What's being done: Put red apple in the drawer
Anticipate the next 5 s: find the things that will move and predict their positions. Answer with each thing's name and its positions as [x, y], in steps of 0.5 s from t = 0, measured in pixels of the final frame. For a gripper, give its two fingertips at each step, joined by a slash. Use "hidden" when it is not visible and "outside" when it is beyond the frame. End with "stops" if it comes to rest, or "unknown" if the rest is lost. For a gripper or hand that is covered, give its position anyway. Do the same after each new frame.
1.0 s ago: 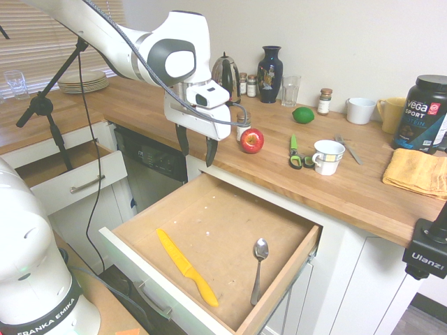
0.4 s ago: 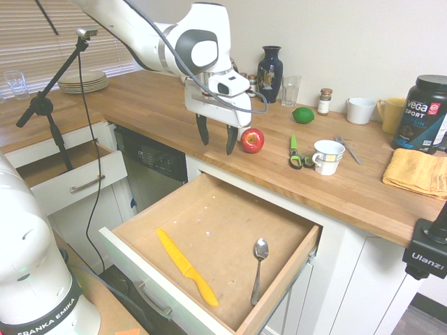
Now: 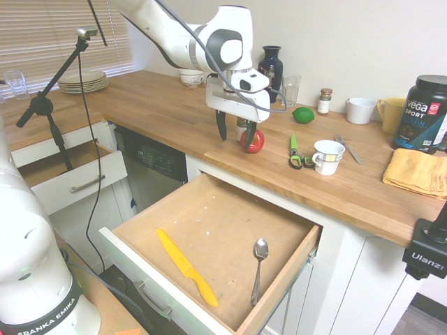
red apple: [252, 141] [254, 141] [256, 142] [254, 142] [251, 143] [254, 137] [253, 132] [236, 144] [219, 186] [216, 220] [219, 230]
gripper: [248, 146]/[228, 138] [265, 139]/[245, 132] [269, 142]/[250, 135] [267, 147]/[248, 140] [265, 149]/[246, 142] [262, 149]/[249, 144] [266, 136]/[252, 131] [248, 143]/[233, 138] [229, 194]/[214, 186] [229, 229]/[215, 221] [231, 235]/[217, 226]

